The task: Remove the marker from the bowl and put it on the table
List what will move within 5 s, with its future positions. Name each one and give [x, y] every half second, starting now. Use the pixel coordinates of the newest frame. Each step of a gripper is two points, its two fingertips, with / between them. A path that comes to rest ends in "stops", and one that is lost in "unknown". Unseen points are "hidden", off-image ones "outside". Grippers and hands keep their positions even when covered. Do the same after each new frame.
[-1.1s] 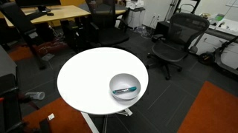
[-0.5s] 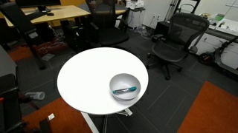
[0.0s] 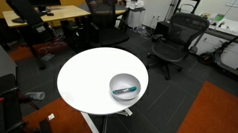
gripper: [49, 38]/[40, 31] [71, 40]/[61, 32] [101, 56]/[91, 46] [122, 70]/[112, 59] [132, 78]/[123, 66] [132, 83]/[123, 71] [130, 86]/[123, 74] [130, 89]/[123, 77] [131, 93]/[125, 81] [132, 94]/[127, 84] [131, 92]/[129, 88]

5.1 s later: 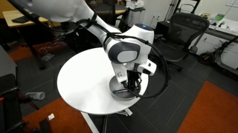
teal-capped marker: [125, 91] [126, 88] [122, 77] [117, 66] [110, 57] [102, 53] [99, 52] [100, 52] [102, 55] [105, 57] [104, 57]
gripper: [131, 92]/[129, 89] [132, 90]/[131, 87] [136, 78]/[134, 75] [128, 65]/[126, 63] [116, 56]/[114, 55] [106, 52]/[105, 51] [102, 51]/[100, 50] [103, 50]/[101, 49] [105, 50]/[102, 50] [107, 49]/[100, 49] [106, 48]/[96, 47]

